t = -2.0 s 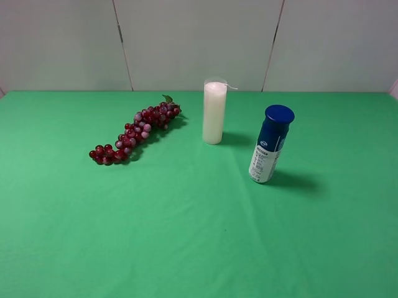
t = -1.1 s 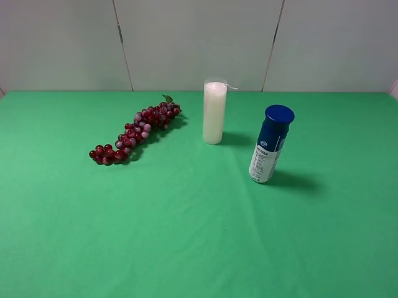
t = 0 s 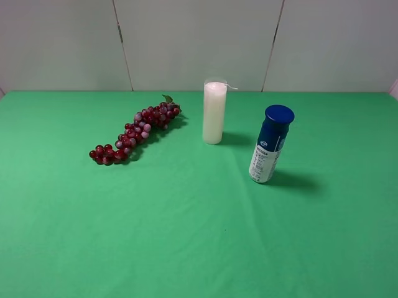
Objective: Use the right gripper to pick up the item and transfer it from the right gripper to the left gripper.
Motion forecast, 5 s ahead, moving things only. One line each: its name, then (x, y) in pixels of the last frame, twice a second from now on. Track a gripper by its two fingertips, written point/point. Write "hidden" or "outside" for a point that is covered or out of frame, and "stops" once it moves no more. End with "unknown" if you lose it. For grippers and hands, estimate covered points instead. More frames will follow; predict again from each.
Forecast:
right gripper: outside outside outside (287, 92)/(346, 92) (268, 103)/(324, 103) (253, 116)/(306, 116) (251, 135)/(302, 134) (249, 141)/(299, 140) (248, 143)/(297, 143) (261, 144)/(289, 143) (261, 139)/(289, 139)

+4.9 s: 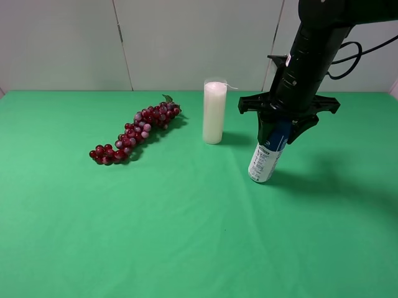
blue and white bottle: (271, 144) (271, 123) (262, 92) (235, 97) (214, 93) (199, 87) (192, 82) (186, 76) (182, 72) (182, 73) (183, 78)
right gripper: (261, 144)/(289, 143) (261, 122)/(290, 124) (251, 84)/(282, 93) (228, 87)/(254, 102) (209, 82)/(233, 99) (196, 77)/(217, 96) (191, 71)/(212, 91) (186, 64)/(206, 86) (183, 60)/(202, 83) (183, 61)/(202, 85) (184, 66)/(203, 89)
left gripper: outside outside outside outside outside outside outside outside outside (18, 105)/(2, 54) (71, 48)/(56, 1)

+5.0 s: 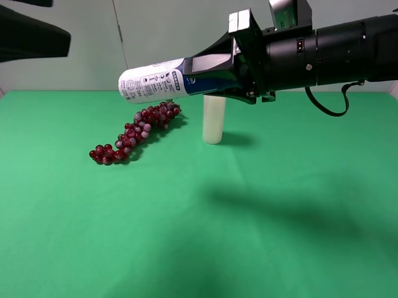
blue and white bottle: (183, 78) (184, 77) (185, 77) (185, 77) (187, 79) (188, 81) (188, 81) (189, 81) (189, 81) (190, 82) (191, 85)
right gripper: (183, 66)/(203, 89) (185, 66)/(204, 89) (186, 66)/(205, 88) (186, 66)/(205, 88) (187, 70)/(206, 91) (188, 72)/(208, 92) stops
left gripper: (69, 45)/(52, 0) (87, 75)/(87, 7) (88, 77)/(88, 7) (97, 77)/(92, 9) (159, 97)/(150, 35) (168, 111)/(160, 56) (174, 107)/(164, 52) (183, 104)/(171, 52) (193, 104)/(179, 56) (196, 111)/(184, 67) (195, 112)/(183, 75)

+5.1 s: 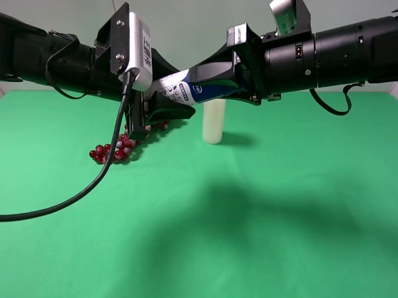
right gripper: (189, 75)/(211, 94) (189, 75)/(211, 94) (185, 69)/(212, 94) (184, 49)/(221, 81) (213, 24)/(256, 44) (276, 34)/(317, 38) (315, 66)/(353, 66) outside outside outside outside

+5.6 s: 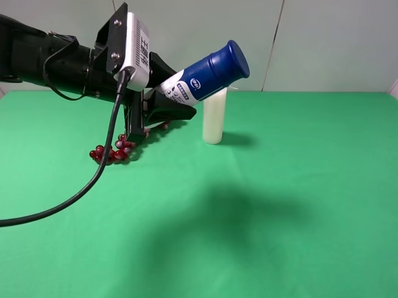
blue and white bottle: (197, 83) (195, 81) (187, 76) (161, 75) (125, 79) (90, 84) (71, 96) (68, 114) (69, 130) (70, 133) (70, 134)
left gripper: (196, 112)/(180, 77) (195, 110)/(179, 75) (187, 105)/(170, 73) (163, 100)/(147, 74) (134, 98)/(120, 79) (105, 96)/(94, 84) (90, 104)/(77, 97) (85, 121)/(70, 115) (85, 136)/(68, 132) (85, 140)/(68, 136) (89, 140)/(62, 136)

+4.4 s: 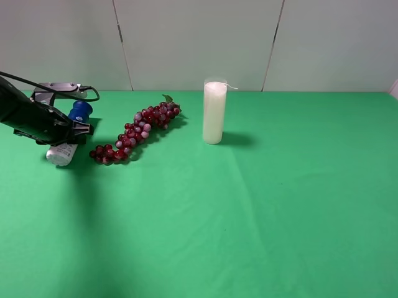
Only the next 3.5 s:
left gripper: (85, 140)/(68, 136) (87, 140)/(65, 136) (90, 128)/(52, 126) (76, 86)/(50, 86) outside outside outside outside

